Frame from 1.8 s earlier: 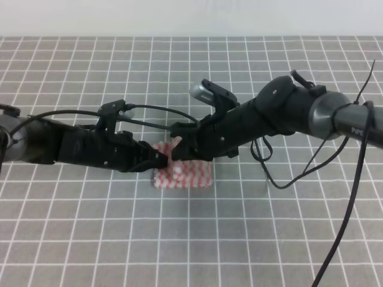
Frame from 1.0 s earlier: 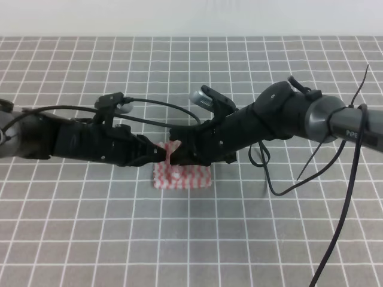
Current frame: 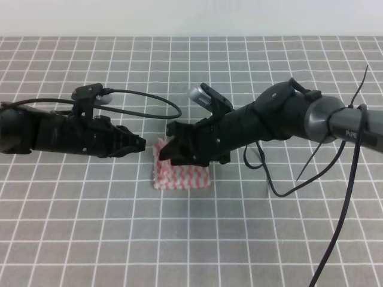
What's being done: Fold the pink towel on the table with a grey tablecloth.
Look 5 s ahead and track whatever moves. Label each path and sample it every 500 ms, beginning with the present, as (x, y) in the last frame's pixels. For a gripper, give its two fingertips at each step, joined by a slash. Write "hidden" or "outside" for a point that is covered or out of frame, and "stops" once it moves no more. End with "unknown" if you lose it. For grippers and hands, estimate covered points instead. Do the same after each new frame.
left gripper: (145, 148)/(145, 141) (147, 149)/(147, 142) (149, 148)/(149, 142) (156, 155)/(157, 148) (164, 162)/(166, 155) (168, 168)/(171, 160) (169, 173)/(172, 164) (169, 179)/(173, 168) (164, 163)/(168, 154) (164, 154)/(167, 147) (165, 152)/(169, 145)
right gripper: (159, 158)/(160, 152) (160, 163)/(161, 157) (177, 164)/(177, 158) (183, 166)/(183, 160) (190, 168)/(189, 162) (195, 170)/(194, 164) (199, 173)/(198, 167) (203, 176)/(202, 170) (204, 174)/(202, 168) (205, 169)/(203, 163) (205, 164)/(203, 157)

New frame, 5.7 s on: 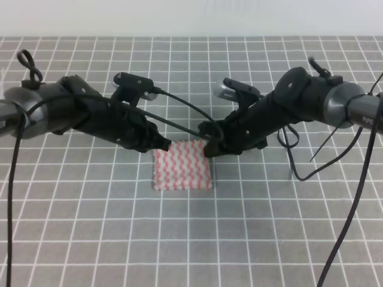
left gripper: (168, 149)/(171, 142) (123, 134)/(125, 124) (46, 170)/(47, 157) (15, 212)/(13, 201) (31, 251)/(25, 242) (33, 254)/(28, 243) stops
right gripper: (206, 156)/(204, 149) (224, 133)/(221, 121) (276, 131)/(273, 112) (324, 154)/(323, 138) outside outside outside outside outside outside outside

